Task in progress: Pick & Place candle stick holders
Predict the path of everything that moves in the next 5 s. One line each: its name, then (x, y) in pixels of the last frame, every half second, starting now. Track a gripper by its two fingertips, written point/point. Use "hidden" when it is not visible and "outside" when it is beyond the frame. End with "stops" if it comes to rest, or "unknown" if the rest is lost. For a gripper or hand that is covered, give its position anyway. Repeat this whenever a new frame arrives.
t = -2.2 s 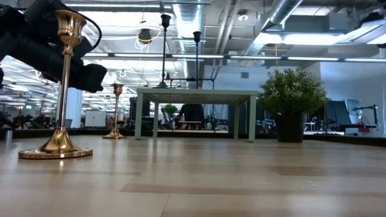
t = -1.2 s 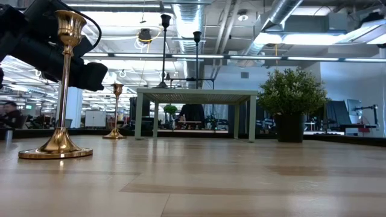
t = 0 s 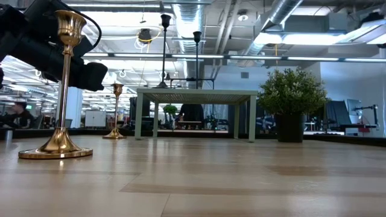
black candlestick holder: hidden hidden (366, 67) (295, 36) (269, 40) (243, 43) (229, 48) (228, 54) stops
robot's right gripper: outside outside outside outside outside (227, 17)/(227, 17) (227, 28)/(227, 28) (225, 37)/(225, 37) stops

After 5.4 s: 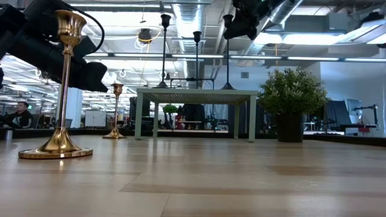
robot's right gripper: (224, 36)/(225, 38) (225, 36)/(226, 40) (229, 40)/(231, 46) (241, 31)/(243, 37) (265, 12)/(265, 18) outside (273, 25)/(273, 25) (276, 29)/(276, 29) (281, 39)/(281, 39) (285, 49)/(285, 49) (283, 47)/(283, 47)

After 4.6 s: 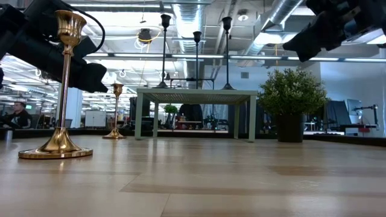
gold candlestick holder: (116, 113) (116, 113) (116, 113) (116, 113) (116, 113) (116, 113) (116, 113) (115, 113) (111, 113) (112, 103) (117, 86)
robot's left gripper: (107, 90)/(107, 90) (107, 89)/(107, 90) (105, 88)/(108, 89) (103, 89)/(112, 90) (101, 89)/(114, 89) (98, 99)/(111, 101) (102, 108)/(115, 109) (105, 111)/(119, 112) (107, 114)/(117, 115) (113, 113)/(114, 113) (115, 111)/(116, 111)

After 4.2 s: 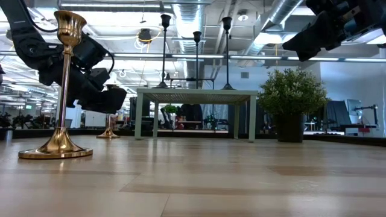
gold candlestick holder: (110, 113) (114, 96) (119, 79) (123, 63) (132, 62) (142, 62) (151, 61) (157, 67) (162, 70) (164, 71) (166, 71)
robot's left gripper: (109, 114)/(115, 114) (116, 113)/(117, 113) (116, 102)/(116, 102) (128, 65)/(128, 65) (137, 50)/(138, 50) (143, 63)/(144, 63) (156, 64)/(156, 64) (163, 69)/(163, 69) (167, 71)/(167, 71) (171, 71)/(171, 71) (173, 75)/(173, 75)

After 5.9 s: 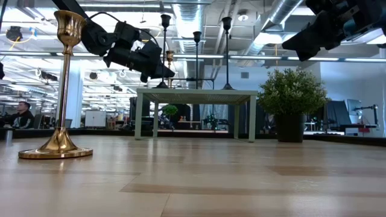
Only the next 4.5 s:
robot's left gripper: (174, 77)/(174, 76) (173, 76)/(174, 76) (173, 77)/(174, 76) (173, 76)/(174, 75) (173, 76)/(174, 75) (173, 76)/(174, 75) (174, 76)/(177, 73) (171, 77)/(175, 74) (164, 65)/(168, 60) (155, 79)/(159, 75)

